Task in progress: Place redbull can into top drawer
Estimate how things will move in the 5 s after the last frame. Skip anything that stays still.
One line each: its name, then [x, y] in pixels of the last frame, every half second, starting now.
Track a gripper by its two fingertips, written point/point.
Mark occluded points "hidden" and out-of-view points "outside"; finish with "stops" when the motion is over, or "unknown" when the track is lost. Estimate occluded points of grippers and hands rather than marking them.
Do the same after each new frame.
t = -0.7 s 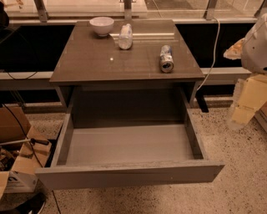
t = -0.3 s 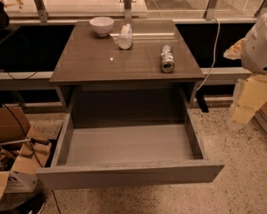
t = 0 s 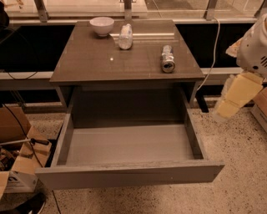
silver and blue Red Bull can: [168, 59] [167, 59] [167, 59] [167, 59] [167, 59] [167, 59] [167, 59] [167, 58] [169, 58] [169, 57] [164, 68]
robot gripper: [218, 120]/[217, 111] [192, 97]/[193, 90] [177, 88]/[180, 81] [168, 85]/[171, 78] [159, 82]/[163, 75] [155, 78]/[161, 71] [150, 73]/[158, 67] [149, 69]/[159, 63] [154, 65]/[165, 58] [161, 64]/[169, 55] [159, 76]/[167, 67]

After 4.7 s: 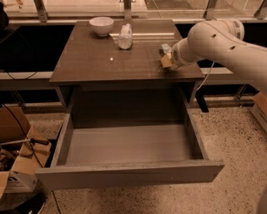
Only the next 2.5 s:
silver and blue Red Bull can: [169, 56] [162, 73] [156, 90] [146, 109] [134, 127] [133, 134]
robot gripper: [163, 64]/[170, 56] [158, 81]/[165, 72] [153, 99]/[161, 88] [143, 118]/[152, 107] [130, 136]/[139, 125] [128, 141]/[137, 131]

